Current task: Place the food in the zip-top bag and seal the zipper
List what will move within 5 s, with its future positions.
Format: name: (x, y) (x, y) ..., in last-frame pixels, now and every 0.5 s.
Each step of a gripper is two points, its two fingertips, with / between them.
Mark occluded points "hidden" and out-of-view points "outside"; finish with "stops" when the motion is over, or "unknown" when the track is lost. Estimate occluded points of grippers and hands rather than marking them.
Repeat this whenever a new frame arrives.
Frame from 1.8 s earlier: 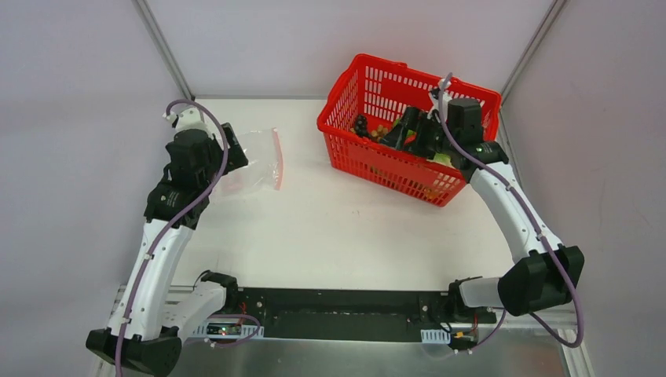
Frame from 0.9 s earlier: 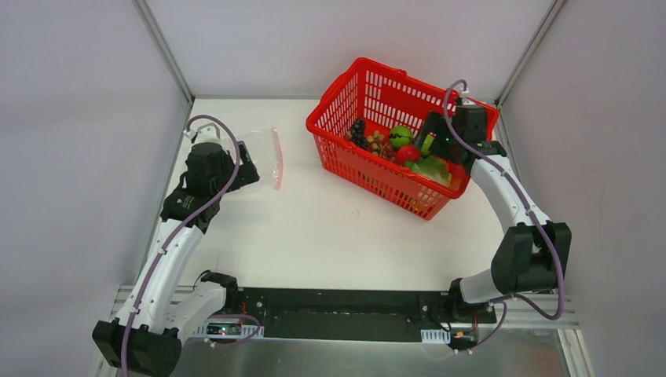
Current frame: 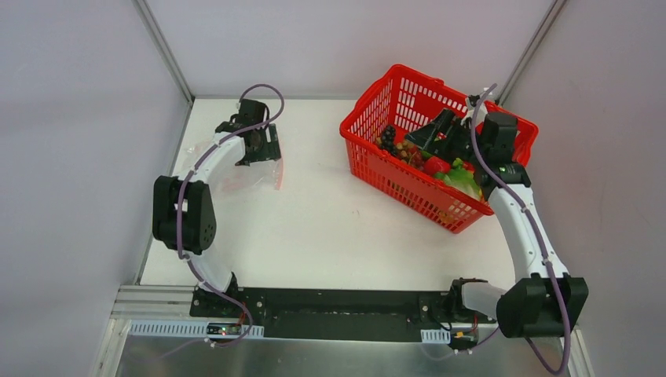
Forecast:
clear zip-top bag with pink zipper: (236, 164) (235, 166) (235, 167) (239, 171) (251, 182) (271, 194) (284, 198) stops
robot's left gripper: (250, 162)/(275, 158) (262, 173)/(263, 172) (256, 178)/(268, 177) (263, 178)/(263, 178) (276, 169)/(276, 169) (288, 188)/(289, 188) (300, 196)/(300, 196) (300, 189)/(300, 189) stops
robot's right gripper: (406, 136)/(423, 145) (401, 143)/(413, 150) (398, 147)/(410, 154) (393, 151)/(404, 157) (359, 172)/(367, 173) (333, 177)/(340, 180) (324, 179)/(328, 183) (325, 192)/(328, 194) (320, 195)/(323, 197) stops

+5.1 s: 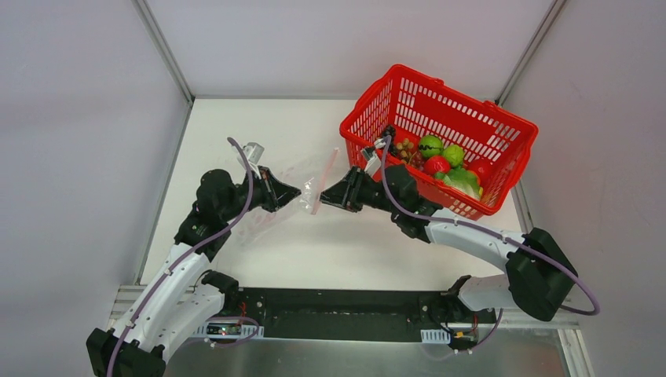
clear zip-top bag with pink zipper: (283, 198) (277, 211) (279, 228) (291, 218) (290, 214) (290, 210) (297, 193) (300, 182) (293, 191) (296, 191) (298, 193)
robot's left gripper: (300, 189)/(300, 189) (304, 204)/(304, 204) (303, 211)/(305, 212) (298, 177)/(316, 184) (297, 170)/(317, 174) (305, 172)/(314, 173) (304, 174)/(306, 174) (291, 176)/(308, 181) (309, 179)/(331, 188) stops
robot's right gripper: (317, 196)/(320, 198) (318, 184)/(323, 186) (318, 191)/(318, 191) (321, 189)/(321, 189) (312, 193)/(312, 193) (313, 190)/(313, 190) (328, 175)/(328, 175) (326, 167)/(326, 167) (320, 172)/(320, 172) (326, 172)/(326, 172) (327, 168)/(327, 168)

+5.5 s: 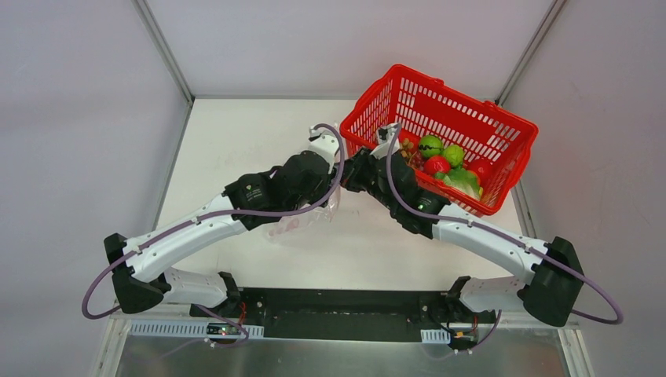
clear zip-top bag with pink zipper: (301, 196) (297, 193) (294, 192) (292, 201) (291, 209) (292, 207) (292, 202) (287, 201) (280, 203) stops
robot's left gripper: (320, 180)/(330, 185) (309, 174)/(309, 174) (287, 177)/(288, 177) (297, 183)/(303, 186) (309, 182)/(328, 192) (299, 181)/(318, 192) (312, 185)/(313, 185) (285, 185)/(286, 185) (296, 188)/(297, 188) (302, 188)/(302, 189) (302, 189)/(303, 190)
robot's right gripper: (329, 167)/(329, 167) (342, 177)/(342, 177) (349, 183)/(349, 183) (333, 192)/(333, 192) (326, 192)/(326, 192) (328, 188)/(328, 188) (331, 188)/(331, 188) (337, 191)/(337, 191) (327, 187)/(335, 186) (395, 116)/(410, 118) (439, 138)/(464, 154)

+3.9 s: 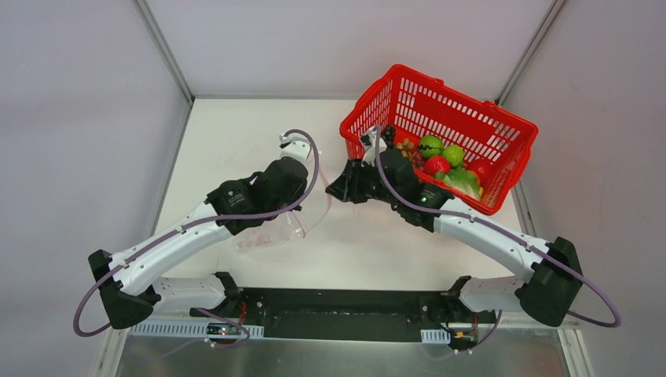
green lettuce head: (460, 184) (460, 184) (460, 184) (460, 184) (459, 185) (456, 185) (447, 164) (430, 153) (426, 154) (425, 156) (427, 163)
robot's right gripper: (327, 189)/(335, 188) (376, 129)/(388, 130) (438, 135)/(462, 150) (433, 167)/(463, 174) (435, 185)/(465, 187) (451, 184)/(451, 184) (457, 145)/(458, 145) (433, 142)/(438, 146) (419, 136)/(446, 145) (416, 143)/(440, 150) (426, 155)/(426, 155)

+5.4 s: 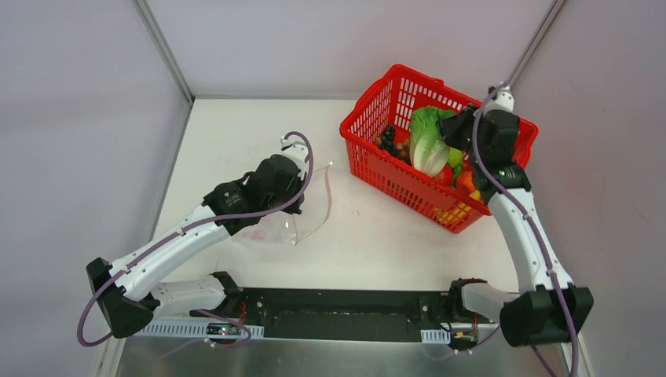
clear zip-top bag with pink zipper: (278, 204) (288, 209) (298, 213) (297, 220) (294, 224) (299, 213) (306, 212) (293, 202) (280, 195) (274, 194) (280, 199)
green lettuce head: (432, 140) (392, 156) (355, 170) (344, 175) (340, 178) (344, 171) (345, 170) (332, 167) (325, 166) (333, 169) (347, 176)
robot's left gripper: (303, 196)/(303, 196) (313, 196)/(314, 196) (324, 207)/(324, 207) (320, 205)/(320, 205) (317, 195)/(317, 195) (314, 187)/(314, 187) (320, 188)/(321, 188) (306, 182)/(306, 182) (298, 178)/(299, 178) (298, 177)/(298, 177) (317, 178)/(318, 178)
robot's right gripper: (440, 121)/(442, 122) (415, 116)/(416, 116) (364, 156)/(365, 156) (341, 165)/(342, 164) (347, 175)/(349, 174) (354, 161)/(355, 161) (353, 160)/(354, 161) (329, 162)/(330, 162) (335, 160)/(336, 160) (348, 163)/(353, 165) (363, 173)/(364, 173)

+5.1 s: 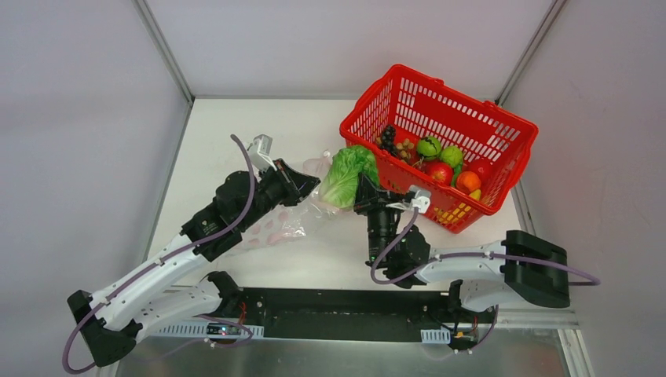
clear zip-top bag with pink zipper: (283, 201) (289, 194) (288, 206) (294, 228) (296, 249) (295, 258) (302, 254) (299, 241) (282, 184) (275, 193) (282, 208)
green lettuce head: (349, 177) (347, 174) (331, 186) (331, 200) (331, 215) (329, 223) (333, 218) (338, 218) (331, 203) (327, 207) (327, 213)
robot's left gripper: (318, 177)/(318, 177) (326, 170)/(327, 170) (316, 174)/(316, 174) (311, 178)/(311, 178) (316, 192)/(317, 192) (315, 195)/(315, 195) (316, 195)/(316, 195) (329, 181)/(329, 181) (326, 189)/(326, 189) (319, 195)/(319, 195) (315, 199)/(315, 200)
robot's right gripper: (363, 173)/(364, 173) (356, 167)/(357, 167) (335, 179)/(336, 178) (334, 187)/(335, 187) (329, 201)/(330, 200) (323, 207)/(324, 207) (327, 204)/(328, 203) (334, 195)/(336, 194) (325, 204)/(345, 194) (349, 214)/(366, 210) (351, 222)/(358, 223)

